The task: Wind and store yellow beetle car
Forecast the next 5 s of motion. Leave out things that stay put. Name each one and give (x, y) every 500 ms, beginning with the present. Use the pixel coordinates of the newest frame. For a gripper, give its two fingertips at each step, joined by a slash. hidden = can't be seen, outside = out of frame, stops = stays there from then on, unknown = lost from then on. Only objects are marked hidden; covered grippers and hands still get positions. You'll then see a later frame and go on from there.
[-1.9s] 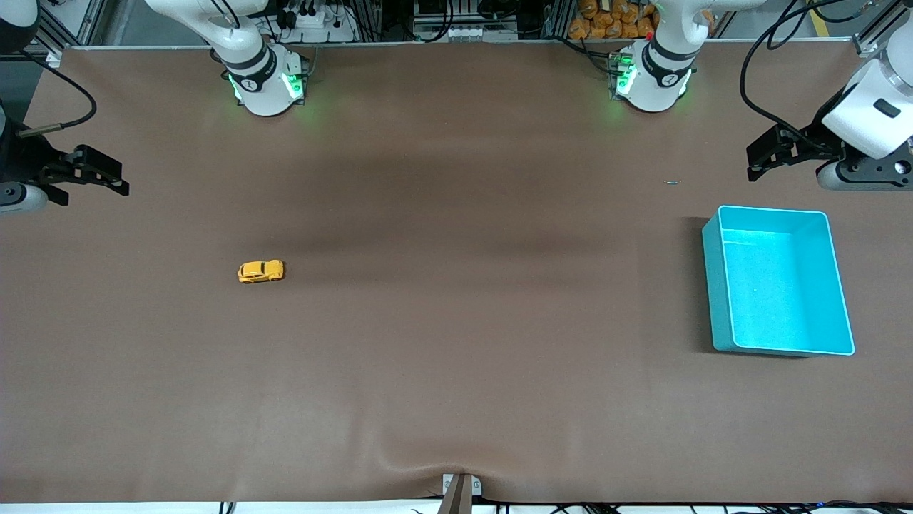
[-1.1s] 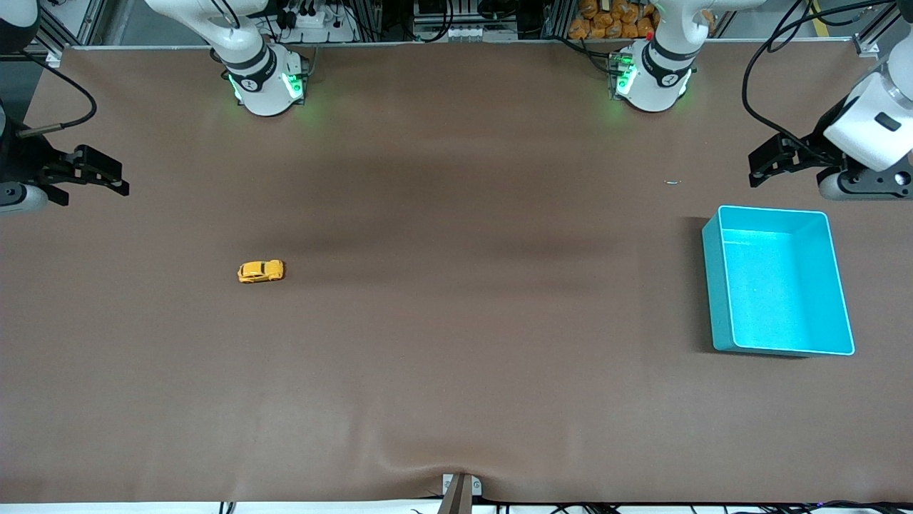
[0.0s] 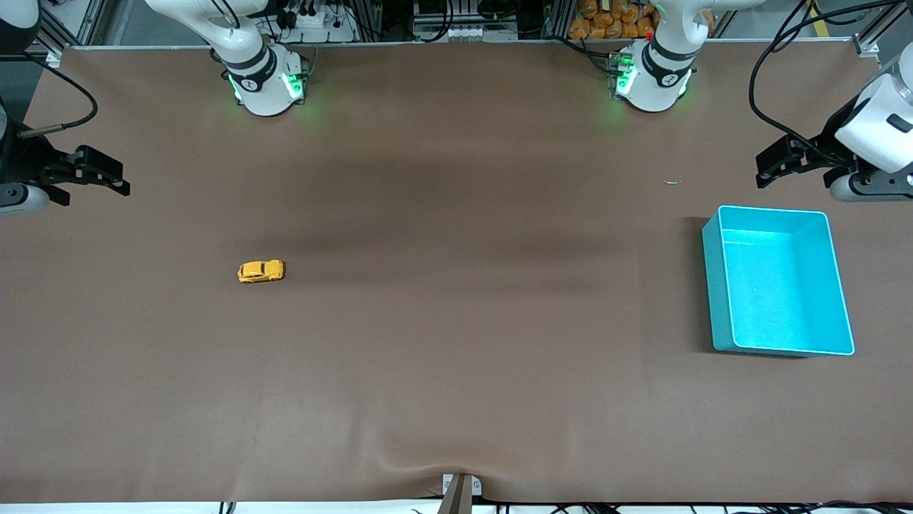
robot's left gripper: (761, 183)/(823, 182) (766, 184)/(827, 182) (766, 191)/(826, 189) (767, 199)/(826, 196) stops
robot's right gripper: (71, 199)/(126, 190) (71, 199)/(126, 190) (77, 205)/(131, 196) (147, 248)/(192, 229) (202, 272)/(230, 239) (239, 287)/(254, 252) (246, 282)/(253, 250) (257, 281)/(261, 257) stops

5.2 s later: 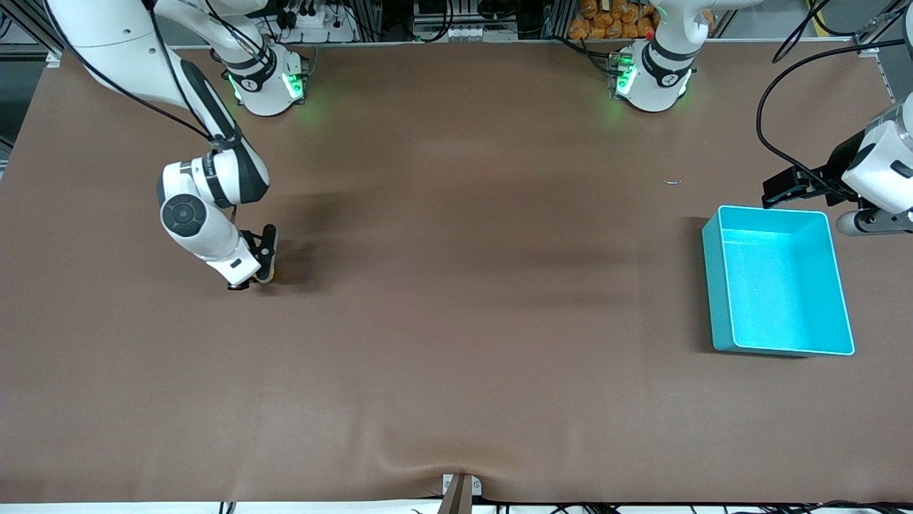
yellow beetle toy car: hidden (231, 271) (218, 271) (204, 271) (207, 271) (275, 277) (448, 286) (577, 286) (661, 283) (680, 283) (680, 283)
robot's left gripper: (767, 203)/(825, 200) (765, 203)/(823, 201) (763, 203)/(822, 201) (763, 203)/(822, 201) (764, 202)/(823, 200) (772, 187)/(834, 185) (770, 189)/(830, 187) (769, 191)/(830, 188) (769, 191)/(829, 189) (769, 200)/(827, 197) (766, 252)/(814, 244)
robot's right gripper: (249, 279)/(252, 262) (229, 280)/(232, 263) (214, 280)/(218, 263) (201, 280)/(204, 263) (189, 279)/(196, 253) (171, 286)/(179, 250) (146, 301)/(159, 262) (98, 302)/(123, 260) (62, 291)/(97, 251) (17, 272)/(72, 249) (15, 239)/(77, 229)

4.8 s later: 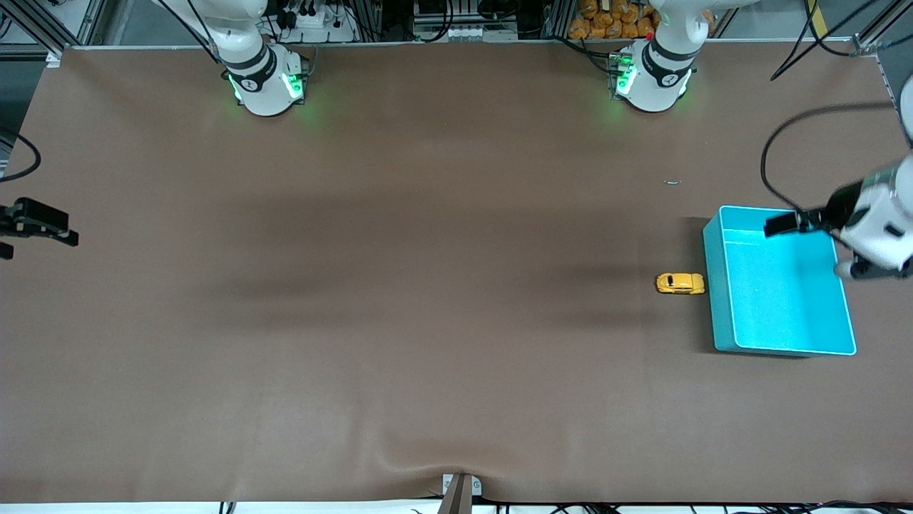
robot's left gripper: (768, 230)/(820, 225) (758, 267)/(803, 258) (741, 264)/(781, 248) (736, 264)/(762, 234) (741, 271)/(754, 233) (720, 292)/(721, 253) (701, 299)/(699, 261) (682, 298)/(681, 260) (677, 298)/(675, 261) (680, 294)/(678, 264) (683, 291)/(681, 273)
robot's right gripper: (14, 254)/(74, 241) (10, 218)/(72, 211) (23, 192)/(84, 187) (35, 198)/(95, 194) (45, 203)/(106, 199) (47, 202)/(107, 198) (52, 199)/(112, 194) (55, 193)/(115, 188) (56, 188)/(116, 182) (64, 188)/(124, 182) (72, 191)/(131, 184)

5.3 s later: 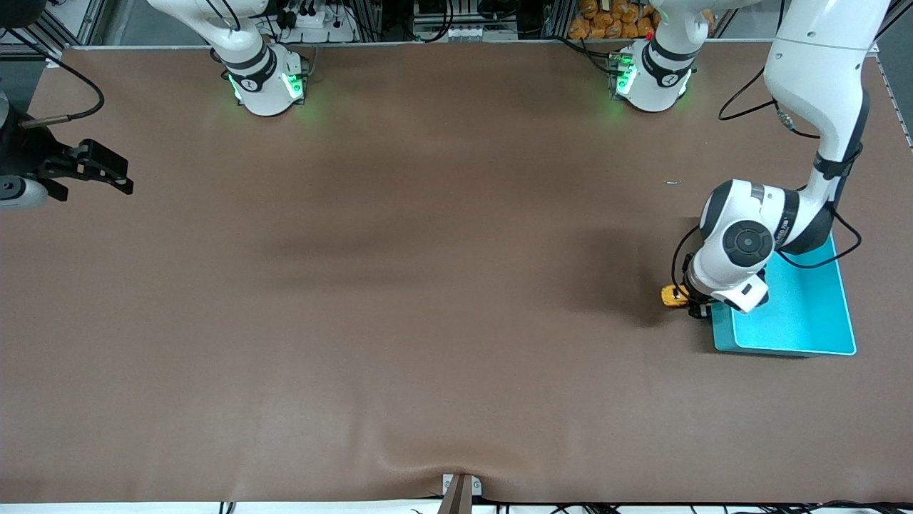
yellow beetle toy car: (683, 296) (696, 306) (709, 313) (735, 292) (759, 277) (773, 274) (782, 275) (791, 275) (787, 281) (779, 287) (773, 286)
robot's left gripper: (687, 305)/(684, 287) (694, 327)/(689, 308) (714, 325)/(711, 305) (747, 300)/(752, 279) (752, 289)/(764, 271) (772, 278)/(790, 266) (787, 271)/(807, 266) (783, 276)/(804, 275) (778, 280)/(799, 281) (764, 287)/(784, 288) (752, 287)/(771, 288)
robot's right gripper: (69, 195)/(128, 188) (39, 193)/(100, 189) (57, 188)/(114, 184) (70, 181)/(127, 175) stops

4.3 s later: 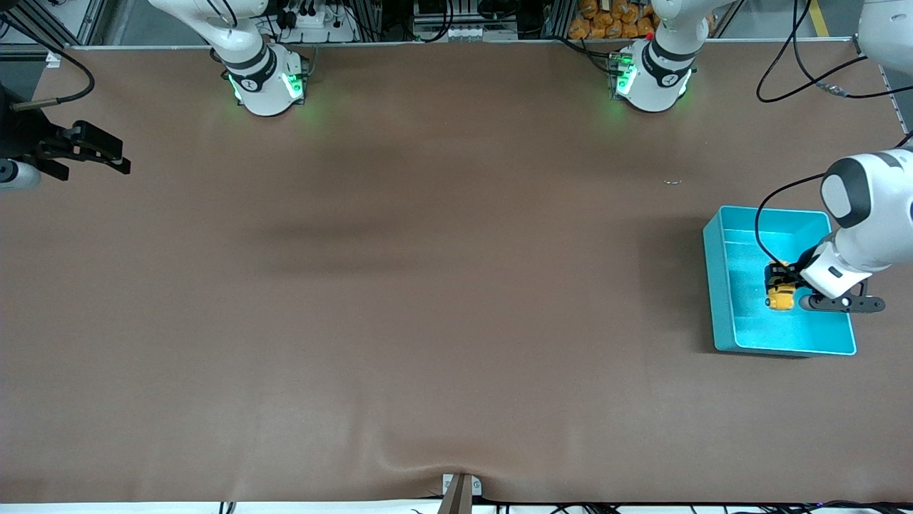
robot's left gripper: (768, 286)/(788, 287) (756, 289)/(776, 290) (748, 285)/(767, 286) (755, 283)/(773, 284) (754, 285)/(786, 286) (772, 286)/(817, 289) (790, 283)/(840, 287) (801, 251)/(856, 254) (770, 215)/(827, 217) (755, 174)/(814, 180) (759, 167)/(820, 173)
robot's right gripper: (70, 174)/(127, 168) (70, 174)/(127, 168) (71, 174)/(127, 168) (70, 175)/(126, 168) (70, 175)/(126, 169) (68, 175)/(124, 169) (61, 175)/(117, 170) stops

